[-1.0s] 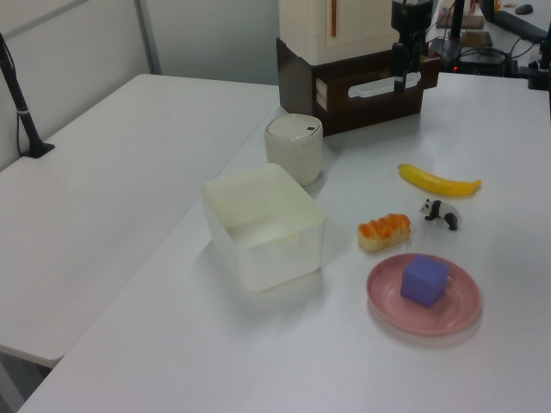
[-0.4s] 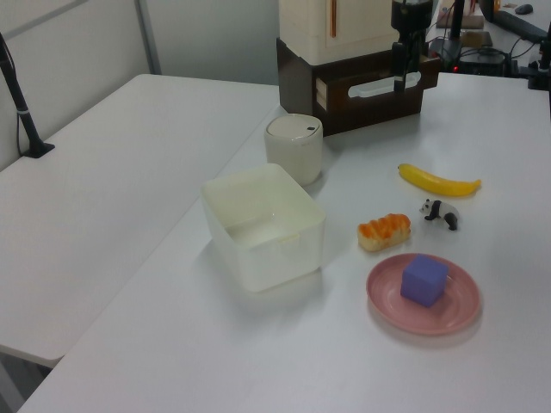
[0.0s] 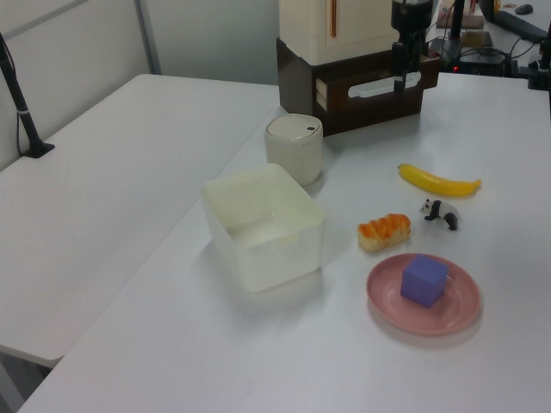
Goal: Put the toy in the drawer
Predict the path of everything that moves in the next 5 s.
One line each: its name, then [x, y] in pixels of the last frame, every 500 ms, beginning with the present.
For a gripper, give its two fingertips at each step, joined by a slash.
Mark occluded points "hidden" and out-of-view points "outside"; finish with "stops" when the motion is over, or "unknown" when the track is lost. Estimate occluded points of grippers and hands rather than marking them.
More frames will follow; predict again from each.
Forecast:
toy panda: [440, 213] [440, 213] [440, 213] [440, 213] [440, 213] [439, 213] [430, 200] [405, 147] [388, 82] [379, 51] [365, 72]
gripper: [412, 72]/[399, 90] [416, 87]/[402, 103] [433, 126]/[420, 145] [449, 165]/[437, 185] [449, 190]/[436, 209] [447, 202]/[440, 212] [439, 195]/[434, 202] [412, 150]/[406, 155] [396, 74]/[391, 78] [385, 45]/[381, 50] [381, 42]/[377, 50]

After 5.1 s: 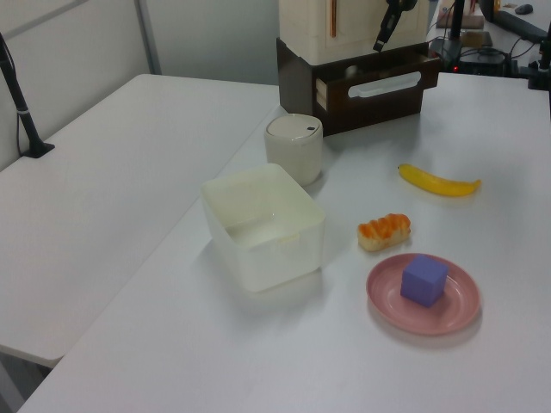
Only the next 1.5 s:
gripper: [381, 42]/[378, 50] [372, 43]/[366, 56] [368, 70]/[353, 83] [392, 74]/[378, 90]

